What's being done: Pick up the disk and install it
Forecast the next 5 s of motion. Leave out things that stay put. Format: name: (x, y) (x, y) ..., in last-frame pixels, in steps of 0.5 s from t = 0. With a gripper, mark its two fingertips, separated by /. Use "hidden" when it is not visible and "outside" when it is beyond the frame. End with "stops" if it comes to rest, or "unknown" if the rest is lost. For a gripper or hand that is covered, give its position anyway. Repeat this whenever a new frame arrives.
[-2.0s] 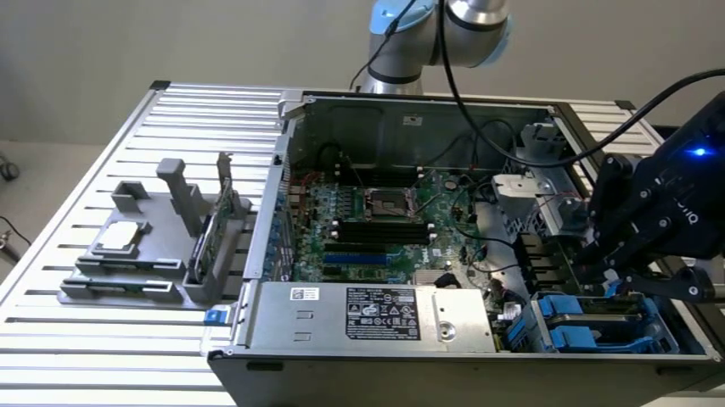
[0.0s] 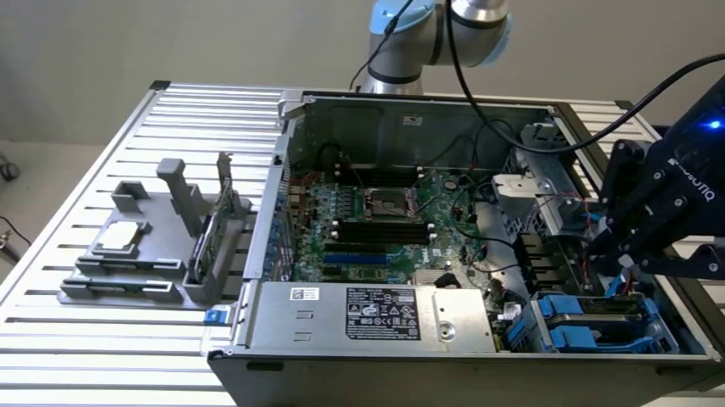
gripper: (602, 274)/(594, 259) (604, 274)/(596, 259) (606, 274)/(598, 259) (607, 275)/(598, 259) (607, 275)/(599, 260) (607, 276)/(598, 261) (606, 277)/(598, 262) (606, 277)/(597, 262) (603, 273)/(600, 267) (603, 274)/(600, 268) (601, 279)/(598, 273)

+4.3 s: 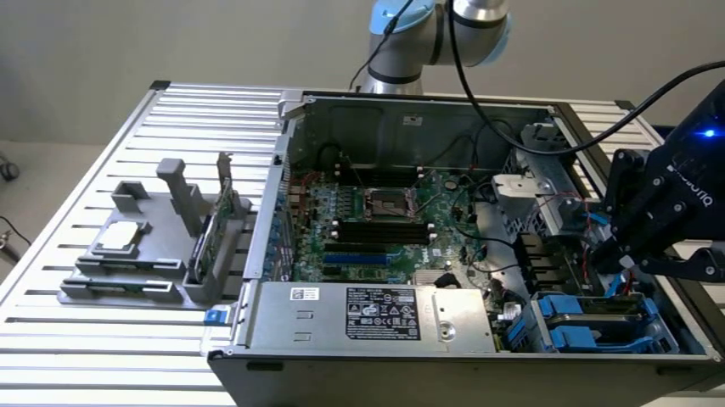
gripper: (603, 273)/(600, 267) (602, 276)/(599, 270) (602, 284)/(598, 278) (602, 294)/(599, 288) (601, 298)/(598, 292) stops

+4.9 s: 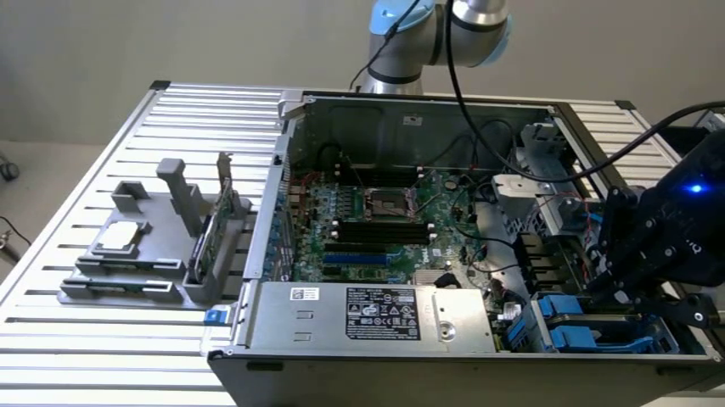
gripper: (599, 303)/(596, 297) (599, 304)/(596, 298) (599, 305)/(596, 298) (600, 305)/(596, 299) (600, 306)/(597, 300) (600, 307)/(597, 301) (600, 308)/(597, 301) (603, 311)/(596, 297) (607, 312)/(597, 291) (605, 308)/(595, 287) (596, 306)/(586, 285)

